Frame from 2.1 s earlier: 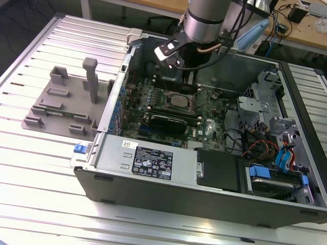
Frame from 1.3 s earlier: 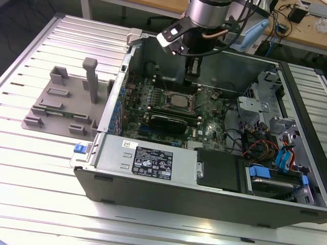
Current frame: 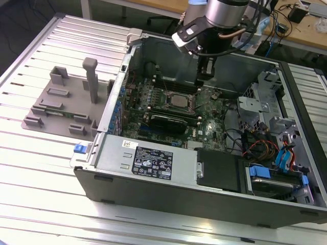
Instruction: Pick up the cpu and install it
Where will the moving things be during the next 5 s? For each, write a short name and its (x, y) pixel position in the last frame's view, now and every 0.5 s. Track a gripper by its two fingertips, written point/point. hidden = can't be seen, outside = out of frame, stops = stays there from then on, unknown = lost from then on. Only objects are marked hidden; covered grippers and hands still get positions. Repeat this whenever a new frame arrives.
black robot gripper: (199, 84)/(199, 86) (206, 85)/(206, 87) (213, 87)/(212, 89) (219, 89)/(218, 91) (218, 91)/(218, 93) (218, 92)/(217, 94) (217, 94)/(217, 96) (216, 95)/(216, 97) (215, 98)/(215, 100) (214, 98)/(214, 100) (213, 97)/(212, 99)

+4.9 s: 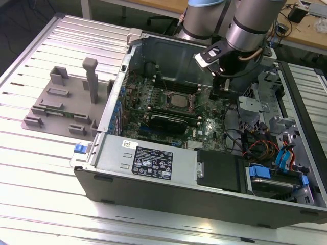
metal CPU socket lever: (202, 104) (201, 103) (199, 102) (198, 100) (196, 99) (196, 99) (195, 99) (192, 99) (190, 99) (187, 99) (187, 99)
black robot gripper: (213, 97)/(213, 100) (211, 96)/(210, 98) (208, 95)/(207, 97) (205, 93)/(205, 95) (203, 92)/(202, 94) (202, 91)/(201, 93) (201, 91)/(200, 93) (197, 91)/(197, 93) (193, 91)/(193, 94) (190, 92)/(189, 94) (189, 92)/(189, 94)

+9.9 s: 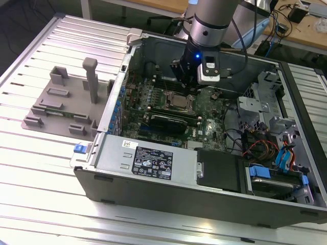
metal CPU socket lever: (186, 99) (186, 99) (186, 99) (186, 99) (186, 99) (186, 100) (184, 101) (182, 102) (181, 103) (181, 104) (180, 106)
black robot gripper: (186, 95)/(188, 95) (186, 95)/(188, 95) (185, 96)/(187, 95) (185, 96)/(187, 95) (182, 97)/(184, 96) (181, 98)/(183, 97) (177, 99)/(179, 98) (173, 99)/(175, 98) (172, 100)/(174, 99) (171, 101)/(173, 100) (170, 102)/(172, 101)

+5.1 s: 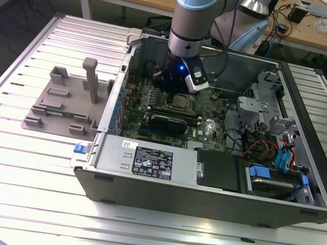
black robot gripper: (170, 103)/(172, 102) (169, 103)/(171, 102) (169, 102)/(171, 101) (169, 101)/(171, 100) (170, 98)/(172, 97) (173, 97)/(175, 96) (180, 99)/(182, 97) (184, 98)/(186, 97) (185, 95)/(187, 94) stops

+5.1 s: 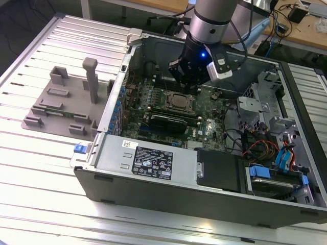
metal CPU socket lever: (164, 83) (164, 83) (164, 83) (164, 83) (164, 83) (164, 83) (164, 83) (164, 83) (167, 82) (171, 83) (177, 87)
black robot gripper: (184, 94)/(186, 93) (184, 94)/(186, 93) (181, 92)/(183, 91) (169, 88)/(171, 87) (162, 86)/(165, 85) (159, 84)/(161, 83) (158, 82)/(160, 81) (157, 80)/(159, 79) (161, 79)/(163, 78) (166, 80)/(168, 79) (172, 82)/(174, 81)

